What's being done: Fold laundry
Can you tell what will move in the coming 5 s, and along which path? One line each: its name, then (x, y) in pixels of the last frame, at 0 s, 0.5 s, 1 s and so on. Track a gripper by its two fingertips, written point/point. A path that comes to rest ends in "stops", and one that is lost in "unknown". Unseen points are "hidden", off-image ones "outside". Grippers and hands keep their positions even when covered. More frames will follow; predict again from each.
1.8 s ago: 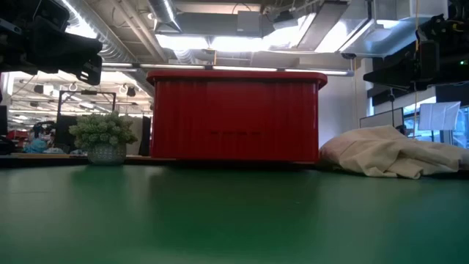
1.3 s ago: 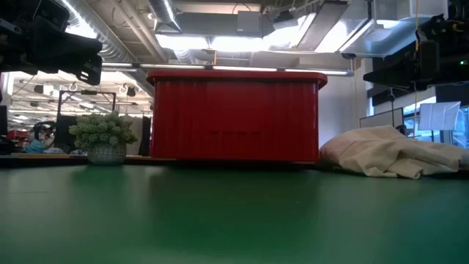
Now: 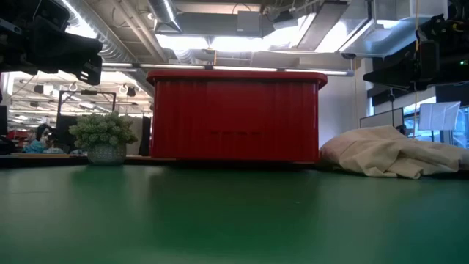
left gripper: (101, 45)/(100, 48) (101, 45)/(100, 48) (101, 32)/(100, 37) outside outside outside outside (183, 81)/(179, 82) (193, 87)/(185, 88) (202, 93)/(191, 95) (208, 97)/(196, 98)

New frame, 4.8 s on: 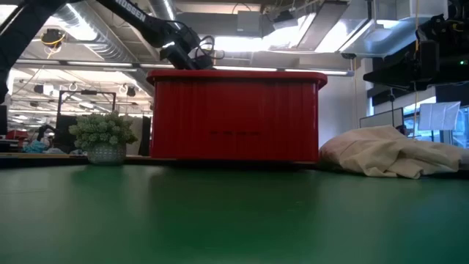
black garment: hidden hidden hidden hidden hidden (209, 40) (170, 95) (148, 148) (147, 153) stops
left gripper: (208, 97)/(195, 98) (207, 96)/(197, 98) (205, 96)/(199, 97) (204, 95)/(201, 96) outside outside outside (193, 57)/(191, 58) (200, 64)/(197, 65) (209, 78)/(206, 78) (214, 109)/(210, 110)

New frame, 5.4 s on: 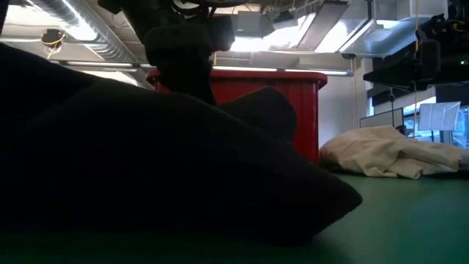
left gripper: (215, 117)/(208, 119) (217, 116)/(209, 118) (231, 106)/(222, 110) (246, 97)/(235, 101) (248, 96)/(236, 101) (250, 95)/(238, 101) (252, 94)/(239, 102) (256, 93)/(241, 101) (253, 95)/(238, 102) stops
right gripper: (363, 76)/(364, 79) (363, 76)/(364, 79) (363, 76)/(364, 79) (364, 73)/(364, 76) (364, 65)/(365, 68) (364, 57)/(365, 60) (366, 52)/(366, 55) (365, 51)/(366, 55) (351, 54)/(352, 57) (337, 56)/(338, 60) (331, 55)/(332, 59)

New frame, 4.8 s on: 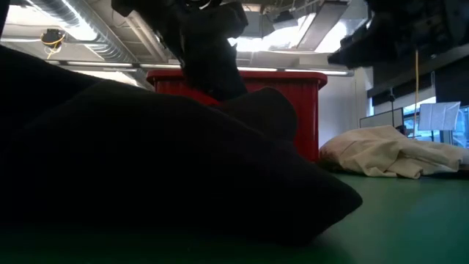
black garment: (145, 155) (145, 155) (145, 155) (145, 155) (145, 155) (145, 155) (145, 155) (145, 155) (146, 153) (148, 146) (151, 139)
left gripper: (248, 98)/(233, 104) (254, 89)/(241, 96) (246, 73)/(237, 83) (220, 69)/(216, 79) (152, 65)/(153, 72) (56, 40)/(63, 42) (17, 61)/(27, 60) (8, 83)/(17, 82) (16, 87)/(20, 87) outside outside
right gripper: (328, 58)/(330, 62) (334, 50)/(336, 54) (315, 67)/(317, 71) (291, 72)/(293, 76) (277, 56)/(280, 61) (270, 48)/(272, 53) (267, 48)/(269, 52) (266, 48)/(268, 53) (266, 49)/(269, 53) (266, 51)/(272, 57) (265, 52)/(276, 60)

